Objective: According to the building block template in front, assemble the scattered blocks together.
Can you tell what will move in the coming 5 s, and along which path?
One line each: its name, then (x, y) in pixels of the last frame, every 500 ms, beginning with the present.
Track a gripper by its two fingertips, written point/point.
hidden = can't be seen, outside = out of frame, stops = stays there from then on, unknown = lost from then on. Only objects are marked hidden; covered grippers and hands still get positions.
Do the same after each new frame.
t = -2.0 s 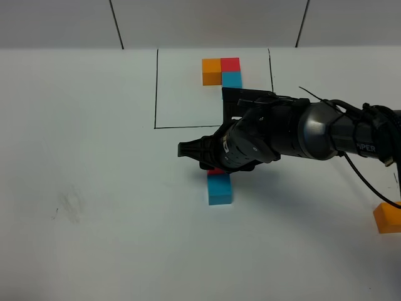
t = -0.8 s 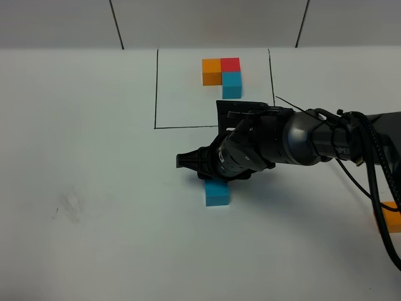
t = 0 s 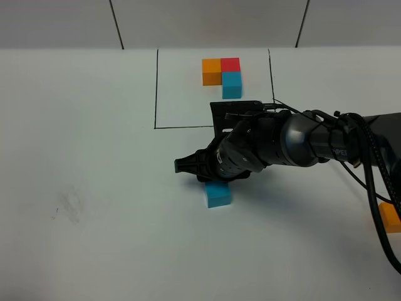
orange cube: (389, 217) (389, 217) (389, 217) (389, 217) (389, 217) (389, 217) (389, 217) (388, 217) (383, 216) (380, 215) hidden
black robot gripper: (202, 175)/(228, 172) (187, 181)/(245, 170) (200, 171)/(259, 159) (227, 166)/(283, 155) (279, 180)/(335, 173) (332, 193)/(386, 191) (354, 207)/(400, 206) (362, 217)/(400, 217) (363, 216)/(398, 216) (359, 216)/(382, 210) (337, 212)/(353, 194)

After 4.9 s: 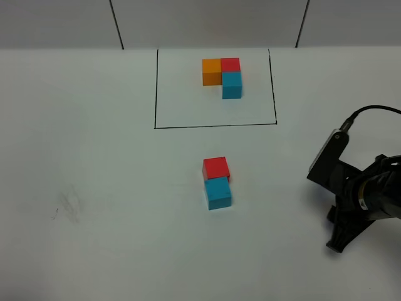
orange cube: hidden hidden hidden hidden (197, 156) (178, 169) (168, 176) (167, 179) hidden hidden hidden
black robot gripper: (338, 214)/(354, 196) (336, 207)/(349, 188) (297, 171)/(303, 150) (239, 163)/(238, 141) (198, 170)/(192, 148) (181, 183)/(173, 162) (171, 191)/(164, 169) (168, 194)/(162, 172) (167, 197)/(164, 175) (170, 194)/(167, 172) (174, 192)/(169, 170)

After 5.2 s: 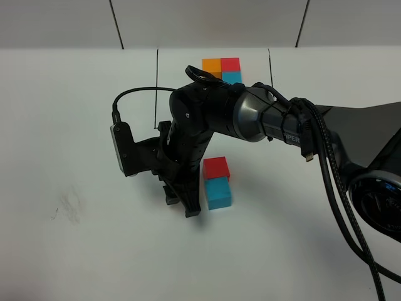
red cube: (216, 171) (216, 171) (216, 171) (217, 171) (217, 171) (218, 170) (220, 169) (222, 168) (223, 169) stops
blue cube: (218, 193) (218, 193) (218, 193) (219, 193) (219, 193) (220, 192) (223, 191) (225, 189) (226, 191) (229, 192) (229, 193)
orange cube: hidden (183, 172) (187, 171) (189, 173) (190, 174) (192, 171) (196, 168) (198, 167) (199, 169) (202, 173) (202, 175)
black robot gripper: (175, 191)/(170, 169) (181, 189)/(177, 167) (187, 187)/(183, 165) (190, 188)/(186, 166) (191, 189)/(187, 167) (192, 185)/(188, 163) (196, 182)/(193, 160) (197, 181)/(195, 159) (199, 182)/(197, 160) (201, 185)/(198, 163) (199, 185)/(197, 143)

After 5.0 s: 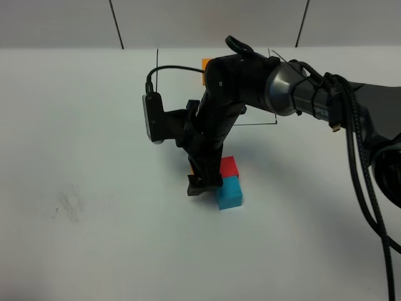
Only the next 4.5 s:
black robot gripper: (199, 185)/(197, 141) (220, 135)/(220, 93) (300, 107)/(303, 70) (393, 137)/(400, 97) outside outside outside outside outside outside

